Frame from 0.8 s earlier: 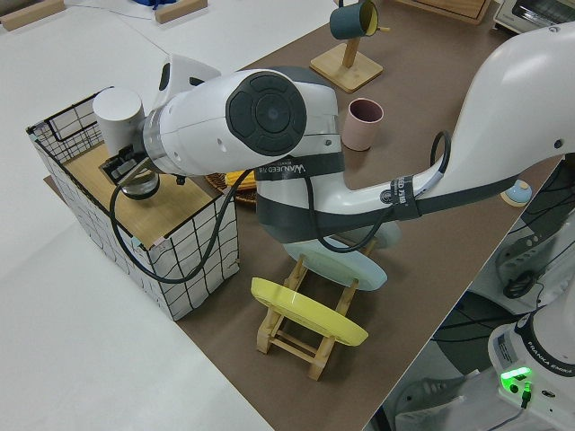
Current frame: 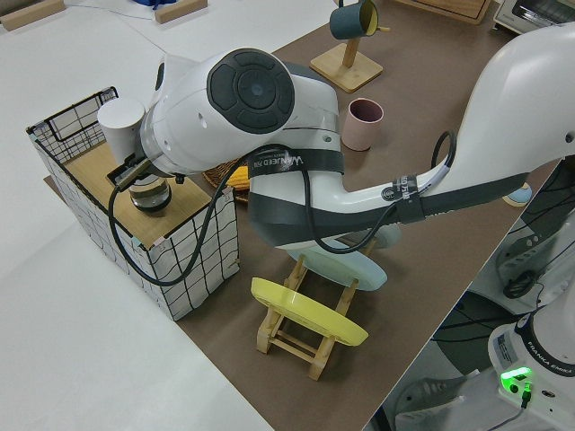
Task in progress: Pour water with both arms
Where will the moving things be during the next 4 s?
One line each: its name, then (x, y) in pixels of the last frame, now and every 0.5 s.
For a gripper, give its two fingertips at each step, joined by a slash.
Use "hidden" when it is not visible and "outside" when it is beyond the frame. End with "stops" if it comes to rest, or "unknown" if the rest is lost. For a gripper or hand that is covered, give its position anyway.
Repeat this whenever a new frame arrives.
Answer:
robot's left gripper: (152, 154)/(121, 176) (149, 155)/(118, 178) (148, 160)/(119, 182) (161, 155)/(116, 189) (186, 151)/(140, 185) (219, 151)/(169, 185) (276, 121)/(236, 155) (329, 80)/(295, 108) (373, 44)/(342, 63)

